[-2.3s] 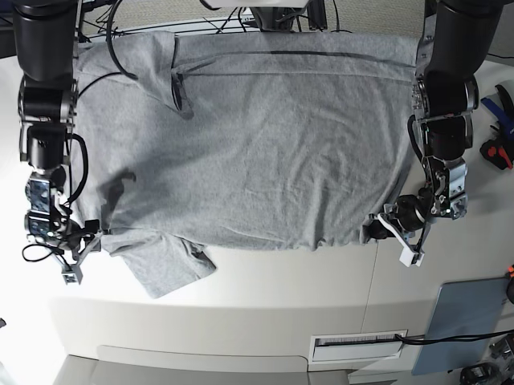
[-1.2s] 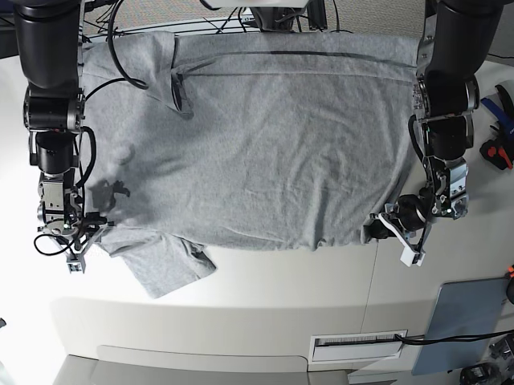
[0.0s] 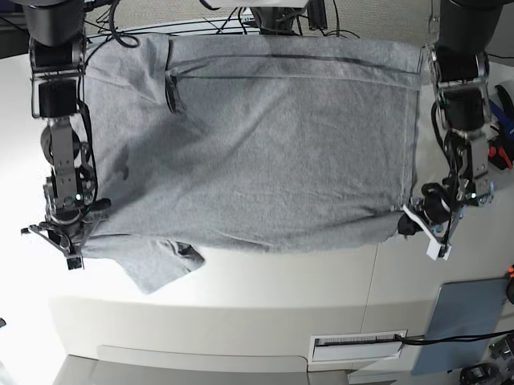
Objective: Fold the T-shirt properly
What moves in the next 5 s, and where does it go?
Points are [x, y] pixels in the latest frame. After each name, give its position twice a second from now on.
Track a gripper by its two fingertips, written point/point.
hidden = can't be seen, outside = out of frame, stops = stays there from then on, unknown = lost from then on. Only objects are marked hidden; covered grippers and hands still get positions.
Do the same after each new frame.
grey T-shirt: [243, 147] [241, 136] [237, 128] [233, 121] [229, 114] stops
robot's left gripper: [402, 236]/[401, 236] [400, 216]/[399, 216] [411, 228]/[409, 228] [413, 185]/[411, 185] [412, 176]/[411, 176] [413, 169]/[412, 169] [417, 169]/[409, 168] stops
robot's right gripper: [66, 240]/[65, 240] [57, 213]/[56, 213] [46, 198]/[45, 198] [45, 181]/[44, 182] [48, 146]/[46, 146] [49, 139]/[47, 139] [57, 129]/[49, 131] [64, 145]/[52, 148] [91, 206]/[79, 207] [122, 210]/[111, 209] [121, 208]/[120, 209]

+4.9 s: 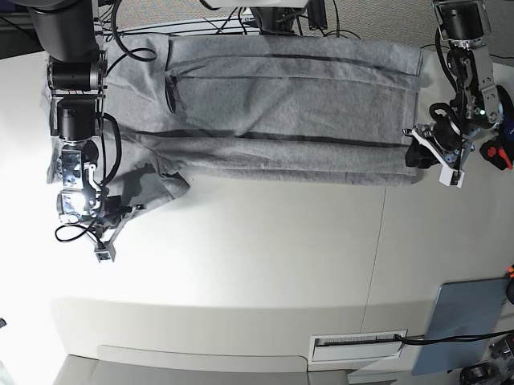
robot's left gripper: [417, 169]/[408, 168] [417, 167]/[408, 165] [417, 165]/[408, 163] [417, 165]/[408, 163] [417, 165]/[408, 163] [417, 164]/[408, 163] [426, 167]/[414, 166] [436, 135]/[426, 134] [434, 119]/[424, 119] [430, 107]/[421, 107] [425, 103]/[416, 102]
robot's right gripper: [122, 207]/[121, 207] [109, 214]/[108, 214] [137, 145]/[136, 145] [167, 99]/[166, 100] [172, 73]/[171, 73] [178, 79]/[167, 89] [174, 120]/[163, 130] [168, 135]/[156, 144] [167, 144]/[154, 153] [173, 144]/[160, 153] [173, 144]/[160, 154]

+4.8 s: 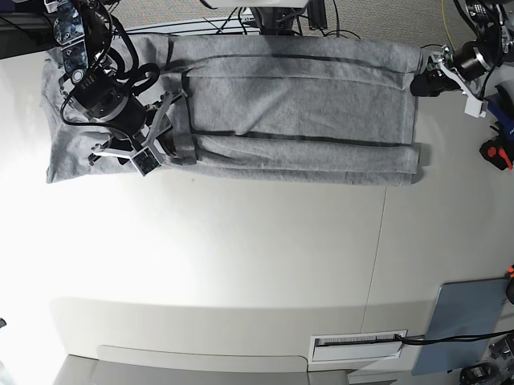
grey T-shirt: [232, 109] [232, 109] [232, 109] [232, 109] [232, 109] [232, 109] [223, 109] [218, 107] [191, 107] [164, 106] [164, 106]
robot's left gripper: [424, 98]/[415, 97] [435, 110]/[425, 109] [424, 98]/[412, 96] [423, 91]/[410, 89] [410, 86]/[398, 84] [409, 90]/[406, 90] [390, 117]/[388, 116] [337, 112]/[335, 110] [206, 90]/[204, 86] [162, 80]/[160, 77] [166, 89]/[154, 73]
robot's right gripper: [173, 145]/[160, 154] [173, 144]/[160, 154] [172, 143]/[159, 152] [172, 143]/[159, 152] [172, 143]/[159, 152] [170, 144]/[157, 153] [79, 176]/[64, 179] [41, 176]/[26, 177] [45, 162]/[31, 163] [5, 152]/outside outside

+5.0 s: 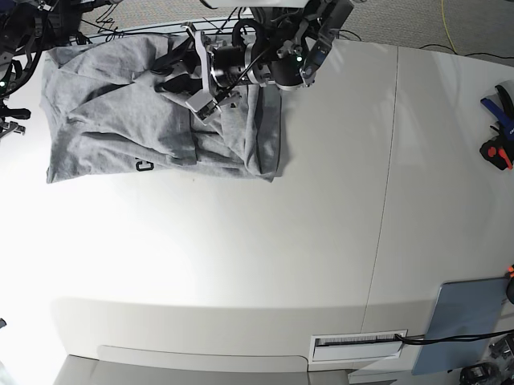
robot's left gripper: [166, 89]/[154, 73] [214, 119]/[200, 104] [260, 91]/[244, 81] [263, 90]/[247, 80] [243, 80]/[227, 69] [244, 86]/[227, 75] [262, 95]/[244, 85] [244, 80]/[228, 69] [240, 78]/[224, 68] [243, 70]/[227, 60] [227, 69]/[225, 67]

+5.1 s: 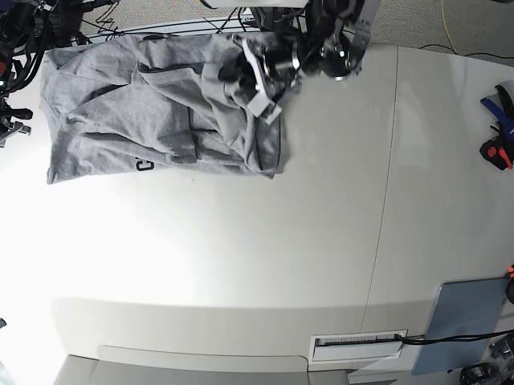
grey T-shirt: [166, 104] [165, 105] [164, 105] [164, 106] [164, 108] [164, 108] [169, 110] [179, 113] [188, 116] [195, 121] [195, 121]
robot's left gripper: [223, 80]/[221, 78] [201, 126]/[198, 124] [177, 144]/[175, 141] [152, 147]/[150, 145] [153, 158]/[140, 142] [176, 180]/[162, 165] [219, 146]/[206, 135] [286, 157]/[272, 146] [310, 166]/[297, 156] [318, 177]/[304, 168] [318, 177]/[304, 167]
robot's right gripper: outside outside outside outside outside outside outside [23, 132]/[11, 131] [24, 115]/[13, 116] [53, 94]/[44, 93] [70, 84]/[61, 83]

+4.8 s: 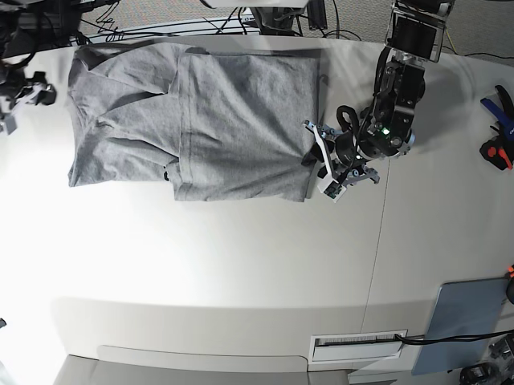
robot's right gripper: [57, 93]/[48, 92] [71, 81]/[62, 81] [69, 87]/[60, 86] [90, 93]/[81, 93] [63, 100]/[54, 98] [65, 116]/[58, 113] [81, 105]/[75, 102] [61, 124]/[53, 120] [98, 113]/[87, 112] [112, 116]/[102, 114] [91, 127]/[83, 123]

